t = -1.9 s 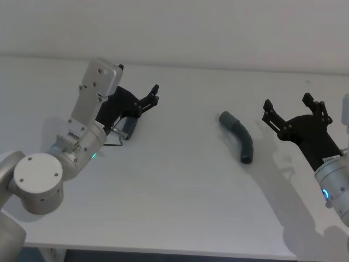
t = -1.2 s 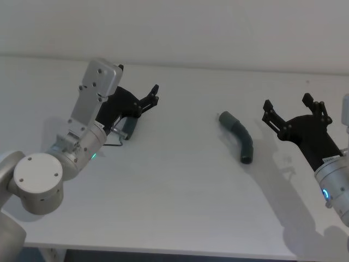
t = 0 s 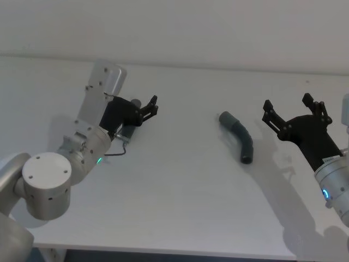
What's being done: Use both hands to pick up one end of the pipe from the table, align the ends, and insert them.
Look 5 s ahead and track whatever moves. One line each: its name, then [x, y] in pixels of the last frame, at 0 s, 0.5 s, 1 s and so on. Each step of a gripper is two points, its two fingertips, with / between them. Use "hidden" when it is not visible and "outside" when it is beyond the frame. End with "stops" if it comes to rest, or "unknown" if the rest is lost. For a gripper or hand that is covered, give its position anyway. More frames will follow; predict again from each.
gray pipe with white connector: [131, 117] [131, 117] [131, 117] [131, 117] [131, 117] [131, 117] [133, 117] [137, 116] stops
robot's left gripper: [121, 82]/[155, 99] [115, 92]/[149, 104] [118, 92]/[151, 101] [117, 100]/[150, 109] [119, 104]/[151, 114] [121, 107]/[153, 116] [125, 107]/[154, 115] [133, 108]/[149, 113] stops

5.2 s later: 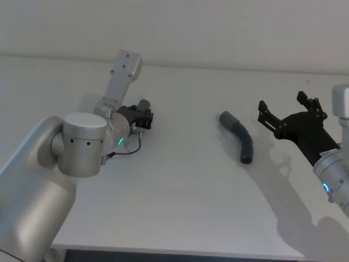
gray pipe with white connector: [139, 115] [139, 115] [139, 115] [139, 115] [139, 115] [139, 115] [139, 115] [139, 115] [139, 115] [143, 102] [148, 89]
curved gray corrugated pipe: [240, 135] [240, 135] [240, 135] [240, 135] [240, 135] [240, 135] [240, 135] [239, 135] [236, 135] [237, 123] [238, 111]
robot's left gripper: [136, 108]/[148, 112] [136, 108]/[148, 112] [136, 108]/[148, 112] [136, 108]/[148, 112] [136, 108]/[148, 112] [136, 108]/[148, 112] [136, 108]/[148, 112] [136, 108]/[148, 112] [136, 108]/[148, 112] [138, 102]/[150, 106] [147, 81]/[158, 86]
robot's right gripper: [261, 103]/[298, 93] [252, 115]/[287, 101] [247, 126]/[279, 112] [238, 132]/[269, 119] [229, 135]/[259, 122] [223, 137]/[253, 124] [220, 137]/[250, 126] [225, 135]/[243, 128] [231, 133]/[237, 131] [231, 129]/[237, 127] [232, 108]/[237, 105]

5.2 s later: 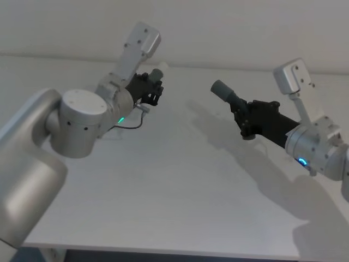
gray pipe with white connector: [149, 84] [145, 84] [149, 87] [157, 92] [165, 98] [169, 101] [171, 102] [173, 103] [174, 105] [175, 106] [178, 106]
curved gray corrugated pipe: [238, 106] [242, 112] [248, 117] [252, 118] [253, 120] [253, 121] [252, 120] [251, 121] [250, 119] [251, 118] [251, 116]
robot's left gripper: [147, 76]/[159, 83] [144, 75]/[153, 85] [151, 78]/[158, 90] [164, 86]/[170, 100] [173, 91]/[177, 105] [175, 92]/[179, 106] [177, 93]/[181, 108] [178, 95]/[181, 109] [179, 96]/[182, 111] [181, 97]/[184, 112] [183, 98]/[186, 112]
robot's right gripper: [232, 105]/[237, 101] [236, 112]/[240, 107] [241, 119]/[245, 113] [248, 114]/[252, 108] [248, 120]/[251, 113] [247, 123]/[250, 116] [246, 121]/[249, 114] [244, 122]/[247, 115] [243, 121]/[246, 114] [244, 119]/[247, 112] [244, 118]/[247, 111]

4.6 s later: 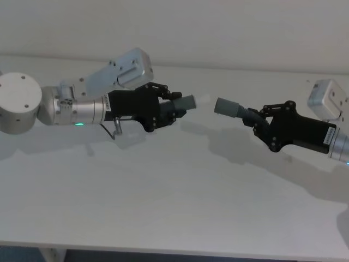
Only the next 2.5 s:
gray pipe with white connector: [176, 106] [178, 106] [181, 107] [183, 108] [184, 111] [185, 112]
robot's left gripper: [181, 97]/[185, 112] [183, 98]/[187, 112] [186, 98]/[189, 112] [189, 100]/[192, 114] [190, 103]/[193, 118] [191, 104]/[193, 119]

